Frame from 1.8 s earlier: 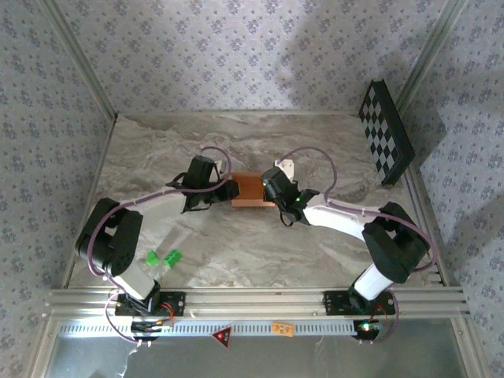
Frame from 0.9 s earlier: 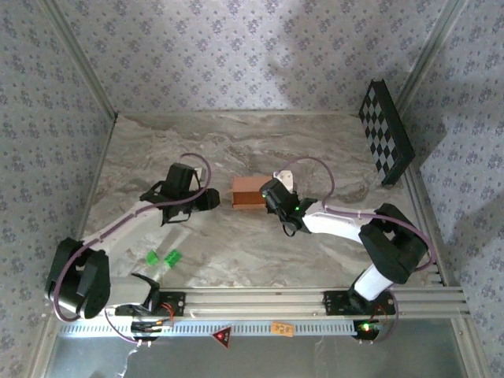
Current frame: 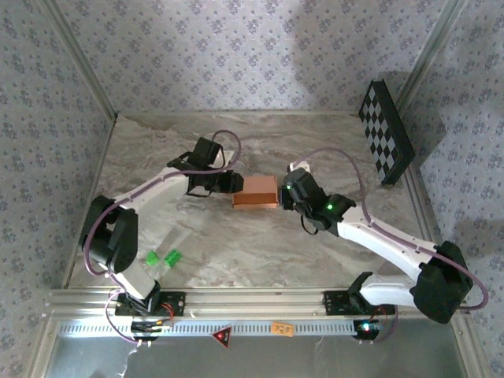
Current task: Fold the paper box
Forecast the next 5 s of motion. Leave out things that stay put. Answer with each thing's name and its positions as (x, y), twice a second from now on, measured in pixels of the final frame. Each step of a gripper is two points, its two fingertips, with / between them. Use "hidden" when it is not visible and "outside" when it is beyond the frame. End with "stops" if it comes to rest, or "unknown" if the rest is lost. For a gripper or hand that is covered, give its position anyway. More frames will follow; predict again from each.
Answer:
orange paper box: (254, 192) (254, 194) (254, 195) (254, 196) (254, 196) (254, 196) (254, 196) (254, 196) (257, 205) (261, 226) (261, 231)
robot's left gripper: (235, 186)/(242, 186) (235, 197)/(242, 197) (236, 201)/(240, 201) (232, 195)/(239, 195) (227, 195)/(238, 195) (233, 198)/(237, 198) (228, 188)/(239, 187) (230, 181)/(241, 180) (231, 188)/(238, 187) (229, 221)/(238, 222) (236, 197)/(247, 202)
robot's right gripper: (283, 190)/(291, 190) (271, 182)/(275, 182) (267, 200)/(267, 200) (266, 195)/(270, 195) (271, 194)/(279, 194) (272, 196)/(275, 196) (269, 188)/(278, 188) (270, 182)/(278, 183) (271, 184)/(275, 184) (268, 205)/(276, 204) (274, 193)/(288, 186)

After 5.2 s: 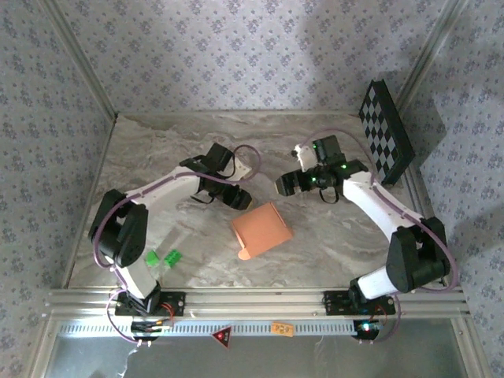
orange paper box: (261, 231) (261, 231) (261, 231) (261, 230) (258, 225) (254, 219) (252, 216) (251, 214) (251, 213) (251, 210) (251, 207)
robot's left gripper: (237, 198)/(248, 204) (245, 206)/(253, 212) (245, 207)/(250, 211) (245, 207)/(250, 211) (244, 206)/(249, 209) (243, 205)/(248, 209) (243, 206)/(248, 209) (232, 195)/(239, 199) (217, 181)/(227, 184) (212, 194)/(226, 196) (217, 207)/(233, 209)
robot's right gripper: (278, 186)/(300, 178) (289, 187)/(305, 177) (278, 220)/(286, 201) (275, 247)/(273, 221) (272, 246)/(267, 221) (267, 234)/(261, 212) (264, 222)/(258, 203) (262, 213)/(258, 198) (264, 218)/(261, 202) (263, 191)/(270, 174) (278, 192)/(292, 185)

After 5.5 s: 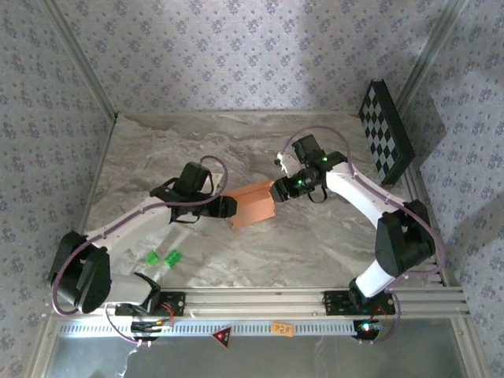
orange paper box: (251, 204) (252, 207) (253, 209) (252, 210) (248, 213) (244, 214) stops
robot's left gripper: (222, 208)/(235, 208) (223, 208)/(234, 209) (223, 207)/(232, 207) (225, 208)/(230, 208) (216, 210)/(226, 211) (219, 191)/(234, 204) (236, 186)/(245, 204) (241, 203)/(245, 221) (240, 207)/(243, 220) stops
robot's right gripper: (273, 197)/(284, 192) (273, 197)/(284, 192) (271, 199)/(280, 195) (272, 205)/(278, 201) (269, 209)/(274, 206) (265, 212)/(274, 208) (280, 198)/(291, 194) (283, 200)/(295, 197) (282, 199)/(293, 196) (276, 202)/(286, 199) (267, 203)/(275, 199)

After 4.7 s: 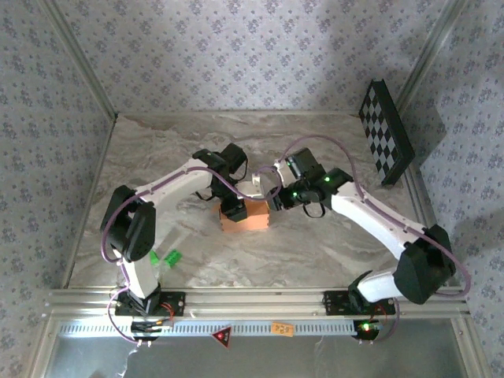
robot's left gripper: (241, 209)/(243, 218) (240, 208)/(242, 218) (240, 208)/(242, 218) (240, 208)/(243, 218) (240, 208)/(243, 218) (240, 208)/(243, 218) (241, 209)/(243, 218) (240, 209)/(243, 218) (240, 208)/(243, 218) (241, 206)/(244, 219) (229, 187)/(238, 199)
robot's right gripper: (269, 202)/(279, 198) (267, 204)/(273, 201) (268, 203)/(271, 202) (266, 205)/(268, 204) (268, 205)/(275, 201) (270, 206)/(275, 202) (269, 201)/(270, 201) (269, 201)/(269, 201) stops

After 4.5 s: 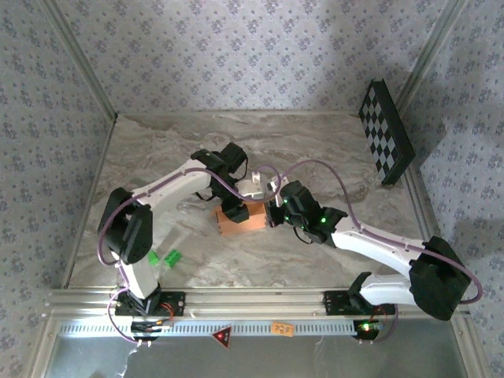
robot's left gripper: (241, 205)/(244, 219) (228, 187)/(237, 199) (197, 210)/(212, 215) (206, 208)/(214, 210) (213, 206)/(216, 207) (215, 204)/(216, 204) (215, 204)/(217, 204) (216, 204)/(217, 204) (216, 204)/(217, 204) (214, 212)/(217, 212) (210, 207)/(216, 207)

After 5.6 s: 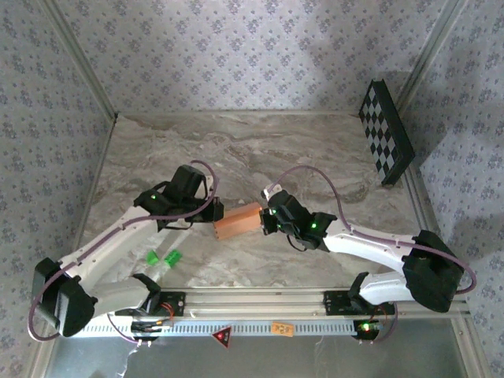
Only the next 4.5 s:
orange paper box: (238, 220) (239, 220) (239, 220) (239, 220) (239, 220) (237, 220) (237, 220) (237, 220) (238, 218) (245, 189)
robot's left gripper: (221, 212)/(222, 212) (222, 222)/(223, 222) (222, 223)/(223, 222) (222, 216)/(223, 216) (221, 223)/(221, 223) (218, 220)/(218, 220) (214, 222)/(216, 221) (199, 219)/(215, 213) (211, 220)/(221, 215) (222, 188)/(233, 184)
robot's right gripper: (262, 212)/(263, 212) (259, 211)/(265, 209) (251, 203)/(254, 201) (253, 210)/(255, 209) (255, 209)/(258, 208) (253, 205)/(254, 204) (253, 209)/(255, 208) (253, 199)/(265, 198) (251, 211)/(261, 212) (261, 193)/(270, 194)

